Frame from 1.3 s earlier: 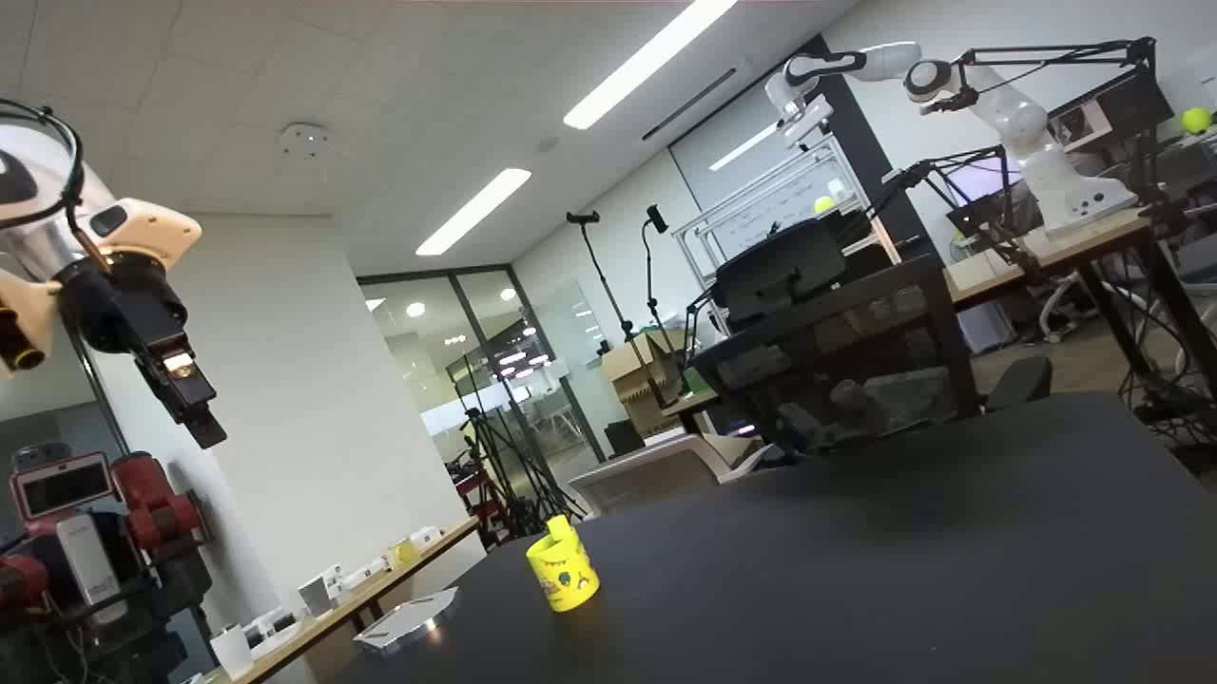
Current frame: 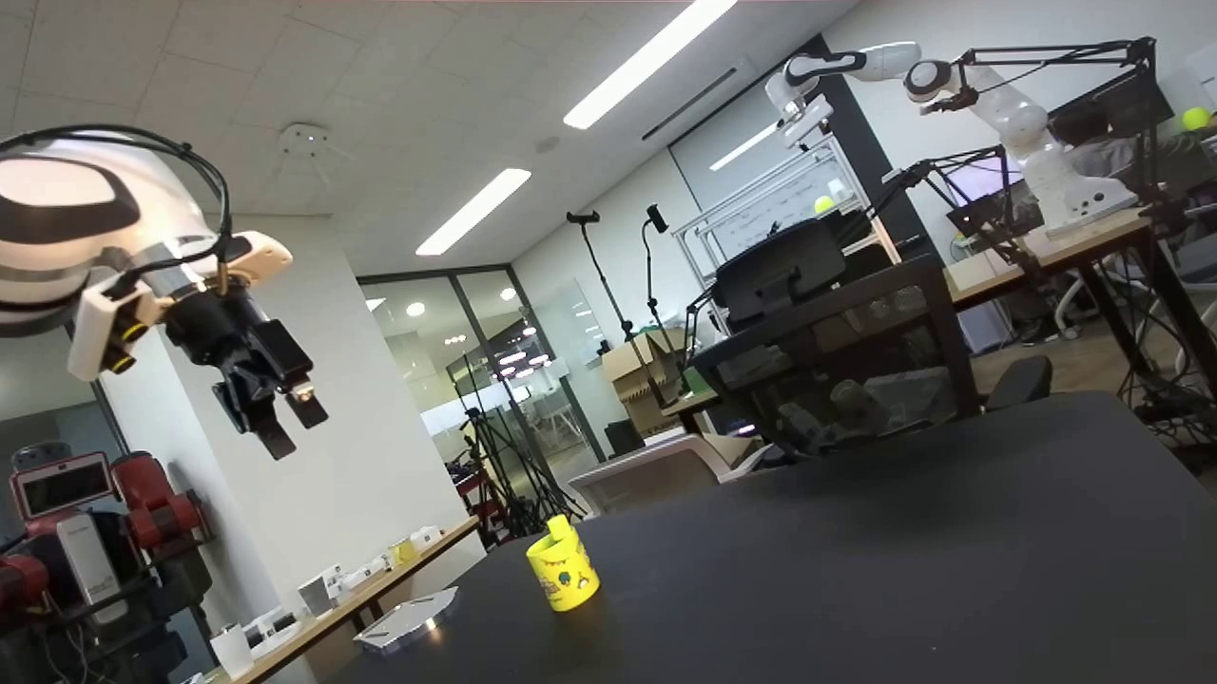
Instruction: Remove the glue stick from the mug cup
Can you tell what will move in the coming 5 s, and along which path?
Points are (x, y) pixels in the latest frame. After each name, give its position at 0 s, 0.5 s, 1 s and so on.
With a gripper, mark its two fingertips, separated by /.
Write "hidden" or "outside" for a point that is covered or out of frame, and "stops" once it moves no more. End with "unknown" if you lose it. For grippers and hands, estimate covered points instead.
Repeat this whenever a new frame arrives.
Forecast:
gripper: (315, 422)/(286, 451) (438, 471)/(400, 490) (484, 489)/(445, 505) (497, 475)/(458, 491) (538, 421)/(494, 441) (542, 431)/(496, 451) (552, 440)/(507, 462) (572, 449)/(529, 468) (576, 486)/(532, 502) (581, 508)/(535, 523) (573, 522)/(549, 530)

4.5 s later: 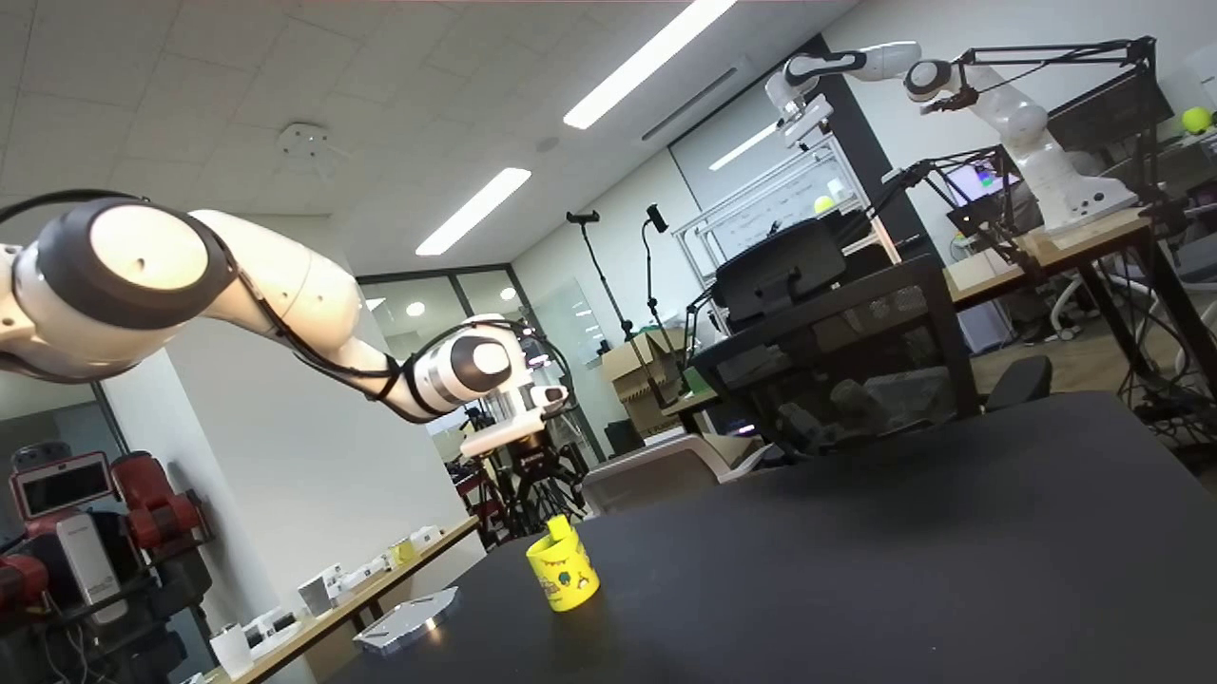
green and yellow glue stick: (569, 557) (568, 556) (565, 543) (541, 517) (517, 490) (536, 546) (536, 606) (549, 643) (569, 663) (580, 671) (582, 671)
gripper: (581, 509)/(536, 524) (572, 522)/(550, 530) (564, 514)/(548, 518) (526, 474)/(509, 480) (507, 450)/(491, 458) (525, 505)/(510, 510) (528, 563)/(512, 564) (536, 595)/(520, 595) (557, 612)/(540, 611) (567, 624)/(550, 623) (576, 595)/(539, 598)

